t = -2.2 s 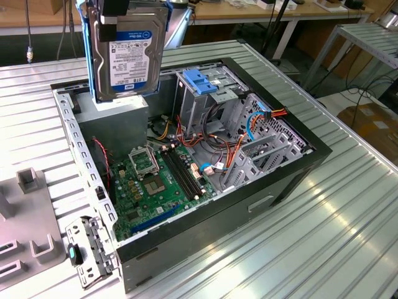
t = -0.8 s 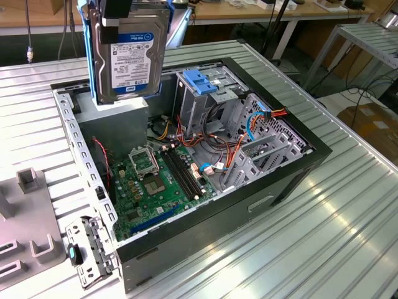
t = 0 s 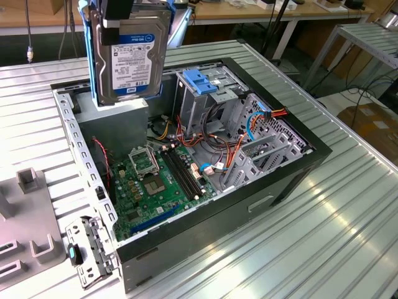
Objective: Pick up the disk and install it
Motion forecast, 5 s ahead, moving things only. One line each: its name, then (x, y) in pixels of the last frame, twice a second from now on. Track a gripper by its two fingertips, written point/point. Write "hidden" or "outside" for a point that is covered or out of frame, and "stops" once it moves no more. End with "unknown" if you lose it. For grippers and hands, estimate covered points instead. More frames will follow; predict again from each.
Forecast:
hard disk in blue caddy: (129, 57) (130, 58) (131, 59) (132, 60) (133, 61) (134, 62) (134, 64) (136, 65) (137, 67) (139, 69) (140, 71)
gripper: (107, 34)/(113, 46) (107, 35)/(114, 47) (108, 36)/(115, 48) (109, 37)/(116, 50) (110, 39)/(117, 51) (111, 40)/(118, 52) (111, 41)/(118, 53) (112, 42)/(119, 55) (114, 44)/(121, 57) (115, 46)/(123, 59) (117, 48)/(124, 62)

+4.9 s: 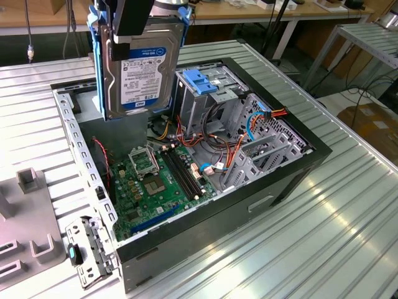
hard disk in blue caddy: (140, 70) (142, 74) (144, 77) (146, 80) (149, 83) (151, 87) (155, 89) (164, 89) (180, 88) (183, 89) (186, 89)
gripper: (116, 48)/(124, 61) (118, 51)/(126, 64) (121, 54)/(129, 68) (123, 57)/(131, 71) (125, 61)/(134, 75) (128, 64)/(137, 79) (131, 67)/(140, 82) (142, 67)/(151, 82) (160, 67)/(170, 81) (164, 67)/(174, 81) (166, 67)/(176, 81)

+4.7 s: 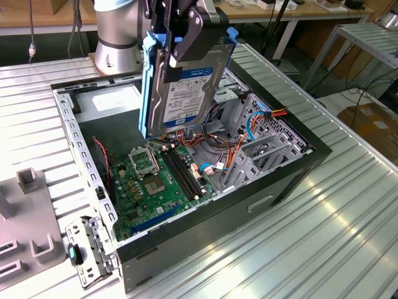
hard disk in blue caddy: (185, 89) (187, 89) (189, 90) (192, 92) (194, 93) (196, 95) (199, 97) (205, 97) (210, 97) (214, 97) (215, 97)
gripper: (165, 67)/(175, 81) (168, 67)/(177, 81) (170, 68)/(180, 82) (172, 69)/(182, 83) (174, 71)/(184, 85) (176, 73)/(186, 88) (178, 75)/(189, 90) (186, 75)/(197, 90) (194, 75)/(204, 89) (197, 75)/(208, 89) (197, 75)/(208, 89)

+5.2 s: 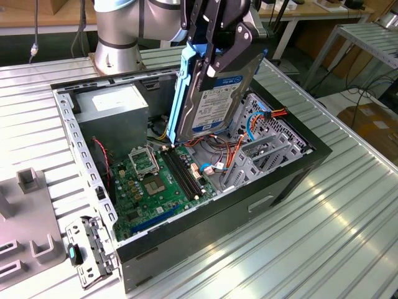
hard disk in blue caddy: (215, 97) (216, 96) (219, 96) (223, 96) (228, 96) (238, 97) (248, 98) (256, 97) stops
gripper: (197, 75)/(208, 89) (198, 74)/(209, 88) (203, 74)/(214, 87) (208, 73)/(219, 86) (212, 76)/(223, 90) (224, 78)/(235, 92) (239, 77)/(250, 90) (245, 77)/(256, 90) stops

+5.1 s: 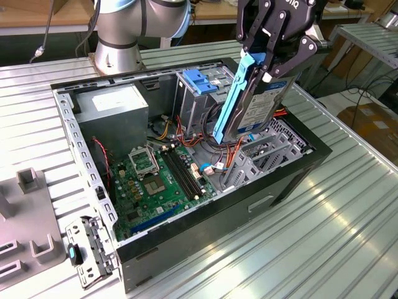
hard disk in blue caddy: (258, 99) (261, 103) (264, 105) (269, 105) (274, 105) (279, 105) (281, 106) (283, 109) (283, 111) (282, 114) (283, 115)
gripper: (247, 79)/(258, 91) (250, 83)/(262, 96) (255, 85)/(267, 98) (262, 85)/(274, 97) (267, 86)/(279, 97) (272, 86)/(284, 98) (275, 87)/(287, 98) (277, 90)/(289, 101) (277, 92)/(288, 103) (278, 96)/(289, 107) (279, 97)/(290, 108)

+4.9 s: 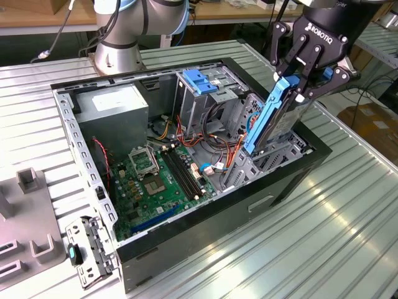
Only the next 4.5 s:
gripper: (278, 96)/(290, 107) (278, 97)/(290, 108) (278, 98)/(289, 109) (277, 99)/(288, 110) (276, 100)/(287, 111) (275, 101)/(287, 112) (275, 102)/(286, 113) stops

